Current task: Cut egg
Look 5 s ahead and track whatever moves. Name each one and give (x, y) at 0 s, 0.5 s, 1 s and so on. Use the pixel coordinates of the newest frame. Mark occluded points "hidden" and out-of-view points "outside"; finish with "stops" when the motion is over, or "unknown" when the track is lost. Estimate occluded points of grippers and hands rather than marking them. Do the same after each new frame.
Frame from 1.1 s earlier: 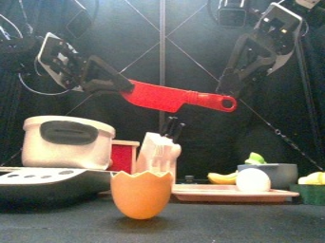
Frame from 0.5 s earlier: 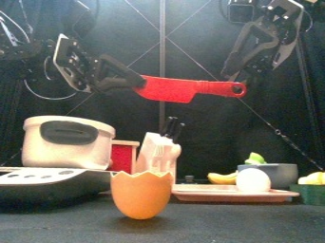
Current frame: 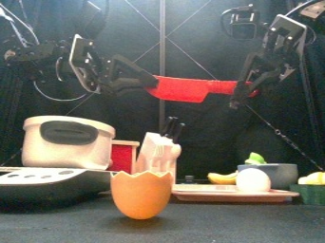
red plastic knife: (193, 89) (200, 88) (213, 96) (224, 110) (230, 127) (235, 134) (240, 139) (245, 144) (249, 152) (250, 154) (250, 149)
robot's left gripper: (137, 76) (142, 78) (159, 87) (171, 98) (179, 120) (178, 121) (179, 122) (186, 133) (192, 138) (193, 139) (192, 134)
robot's right gripper: (242, 88) (243, 78) (265, 92) (283, 118) (289, 130) (286, 128) (280, 118) (288, 125) (296, 137) (297, 143) (297, 138)

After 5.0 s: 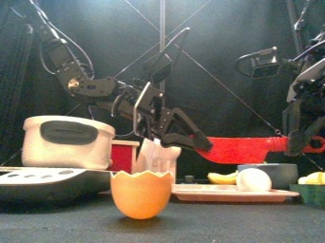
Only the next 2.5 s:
red plastic knife: (250, 149) (251, 151) (253, 153) (254, 155) (255, 161) (253, 167)
robot's left gripper: (192, 134) (192, 136) (193, 139) (193, 141) (196, 147) (194, 156)
robot's right gripper: (297, 138) (301, 139) (303, 145) (305, 152) (305, 156) (301, 161)

